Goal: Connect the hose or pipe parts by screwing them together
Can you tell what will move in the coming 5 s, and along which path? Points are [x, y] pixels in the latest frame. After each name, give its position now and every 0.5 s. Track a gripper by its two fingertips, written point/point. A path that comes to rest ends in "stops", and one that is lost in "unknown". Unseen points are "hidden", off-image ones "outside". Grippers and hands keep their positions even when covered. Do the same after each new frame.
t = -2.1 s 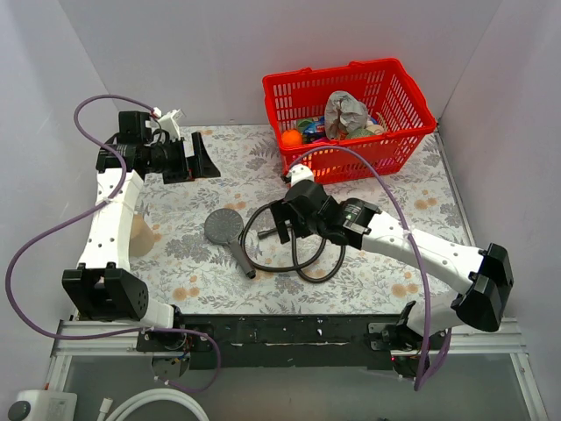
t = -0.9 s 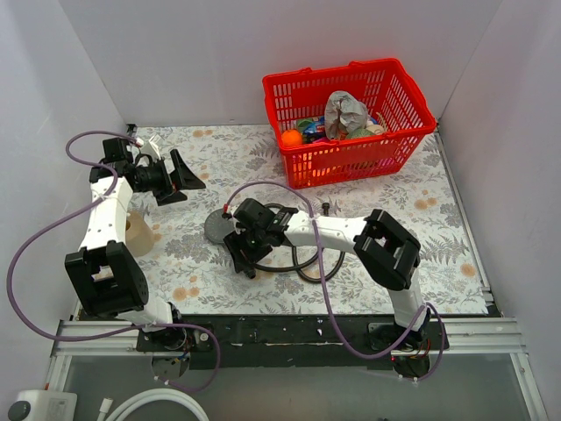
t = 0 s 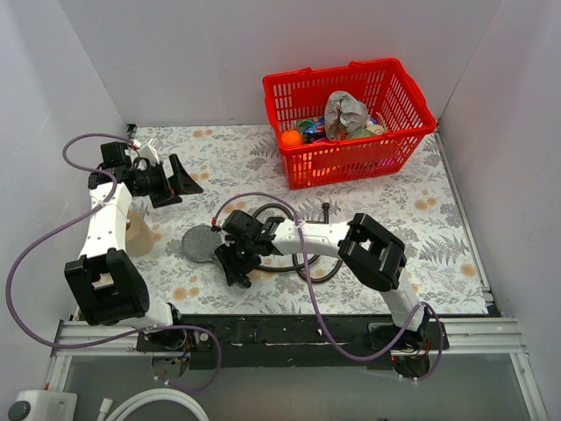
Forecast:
grey shower head: [209, 251] [209, 251] [213, 244] [216, 248] [220, 258] stops
robot's left gripper: [182, 200]/[202, 189] [181, 193]/[200, 182] [188, 195]/[204, 181] [191, 210]/[207, 197] [188, 201]/[205, 189] [186, 213]/[205, 204] [179, 227]/[201, 223] [178, 225]/[200, 221] [163, 212]/[186, 206] stops
robot's right gripper: [229, 283]/[239, 276] [232, 276]/[238, 273] [234, 227]/[240, 227] [238, 232]/[247, 232] [263, 280]/[278, 271] [227, 259]/[239, 250] [246, 267]/[251, 264] [240, 261]/[250, 256] [238, 266]/[253, 258] [226, 290]/[242, 278] [235, 296]/[250, 283]

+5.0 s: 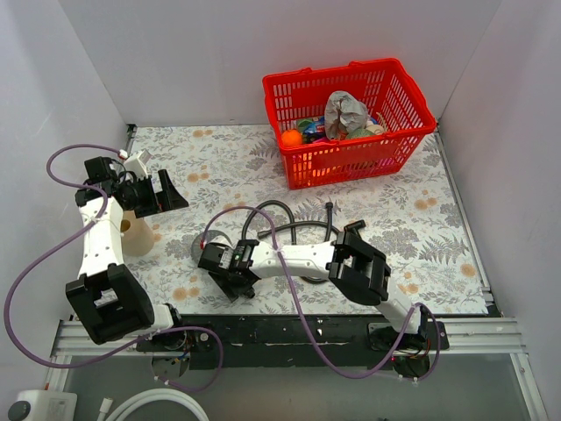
grey shower head: [218, 260] [217, 248] [220, 221] [216, 215] [212, 206] [209, 200] [205, 193] [202, 190] [200, 193] [202, 194] [210, 197]
robot's left gripper: [165, 210]/[188, 203] [172, 217]/[192, 206] [196, 223]/[214, 209] [208, 218]/[223, 206] [215, 203]/[219, 199] [205, 191]/[207, 186] [209, 186]/[209, 182] [207, 188]/[207, 183] [203, 190]/[203, 185] [203, 191]/[204, 186] [213, 192]/[214, 188]
robot's right gripper: [236, 295]/[249, 283] [237, 280]/[245, 275] [227, 253]/[236, 252] [223, 251]/[232, 250] [213, 243]/[222, 243] [251, 232]/[263, 218] [275, 233]/[278, 217] [270, 244]/[269, 228] [260, 236]/[260, 228] [260, 233]/[260, 228] [246, 275]/[247, 269]

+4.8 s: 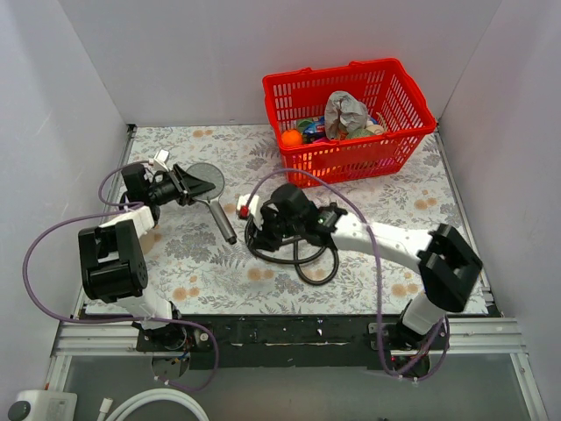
grey shower head: [209, 194] [211, 202] [210, 205] [207, 202] [205, 197] [204, 198] [203, 202] [202, 205] stops
dark flexible hose: [293, 243] [295, 248] [295, 248] [295, 248] [295, 248] [295, 249] [295, 251] [297, 255] stops
tan tape roll: [136, 234] [130, 232] [122, 226] stops
robot's left gripper: [212, 189]/[213, 185] [213, 196]/[214, 192] [213, 201]/[214, 197] [209, 196]/[211, 193] [206, 191]/[209, 189] [208, 191]/[211, 189] [204, 198]/[206, 195] stops
robot's right gripper: [250, 246]/[251, 241] [246, 266]/[249, 262] [242, 256]/[245, 253] [239, 254]/[243, 250] [239, 246]/[244, 243] [242, 247]/[246, 245] [246, 259]/[250, 257] [243, 278]/[249, 272] [245, 284]/[256, 270] [252, 277]/[260, 257] [257, 289]/[254, 270]

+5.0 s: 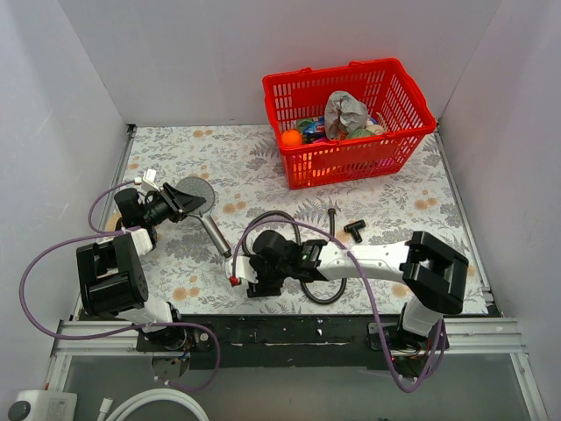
grey shower head: [201, 208] [201, 208] [201, 208] [201, 208] [201, 209] [199, 207] [198, 206] [196, 204] [194, 202] [192, 198] [191, 196]
robot's left gripper: [202, 202]/[204, 199] [202, 202]/[204, 199] [202, 202]/[204, 199] [202, 202]/[204, 199] [201, 201]/[203, 198] [200, 203]/[202, 199] [197, 200]/[199, 197] [196, 201]/[198, 197] [192, 198]/[194, 194] [190, 193]/[192, 189] [189, 191]/[192, 188]
robot's right gripper: [258, 292]/[254, 272] [258, 292]/[254, 275] [255, 276]/[253, 269] [252, 276]/[251, 271] [248, 261]/[250, 256] [241, 252]/[244, 249] [245, 254]/[248, 250] [242, 250]/[245, 247] [240, 245]/[243, 242] [236, 241]/[239, 239] [236, 240]/[239, 238]

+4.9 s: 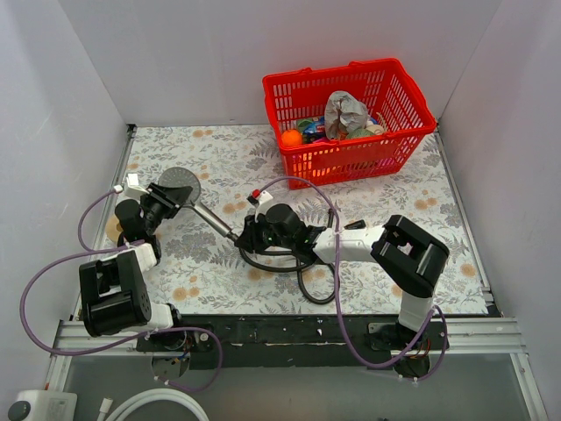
robot's left gripper: [189, 191]/[192, 188] [188, 188]/[190, 184] [194, 186]/[197, 184] [198, 192]/[200, 189] [196, 188]/[199, 185] [197, 178]/[199, 176] [200, 181]/[202, 179] [201, 197]/[203, 193] [194, 196]/[197, 192] stops
robot's right gripper: [236, 240]/[239, 238] [235, 236]/[238, 234] [229, 246]/[231, 245] [234, 248]/[237, 246] [234, 243]/[237, 241] [229, 239]/[231, 239] [231, 240]/[234, 240] [234, 188]/[246, 181] [244, 242]/[254, 225] [234, 261]/[241, 243] [232, 249]/[237, 239]

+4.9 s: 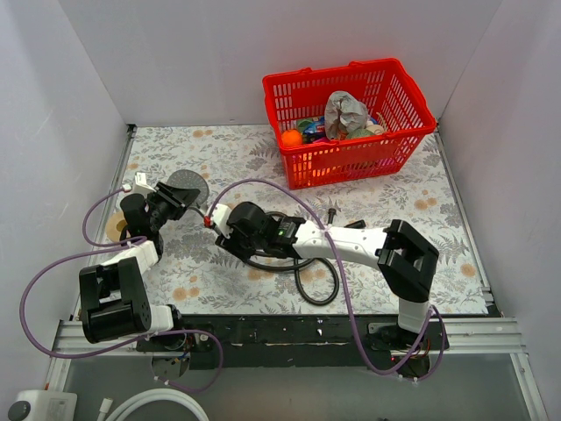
grey shower head: [196, 199] [195, 197] [195, 192] [196, 191] [200, 196] [202, 202] [202, 203] [201, 199] [200, 194] [203, 196] [207, 192]
robot's left gripper: [196, 194]/[198, 190] [195, 192]/[198, 188] [194, 186]/[197, 183] [194, 181]/[196, 178] [204, 194]/[207, 191] [200, 194]/[203, 191] [201, 196]/[203, 192] [199, 192]/[202, 189] [199, 187]/[201, 184] [201, 186]/[203, 183] [206, 184]/[209, 181]
robot's right gripper: [231, 251]/[236, 239] [233, 245]/[236, 240] [230, 241]/[233, 238] [237, 227]/[238, 227] [244, 207]/[250, 206] [237, 230]/[250, 214] [240, 255]/[248, 240] [236, 247]/[239, 243] [233, 241]/[236, 240] [235, 231]/[239, 233] [257, 201]/[281, 197]

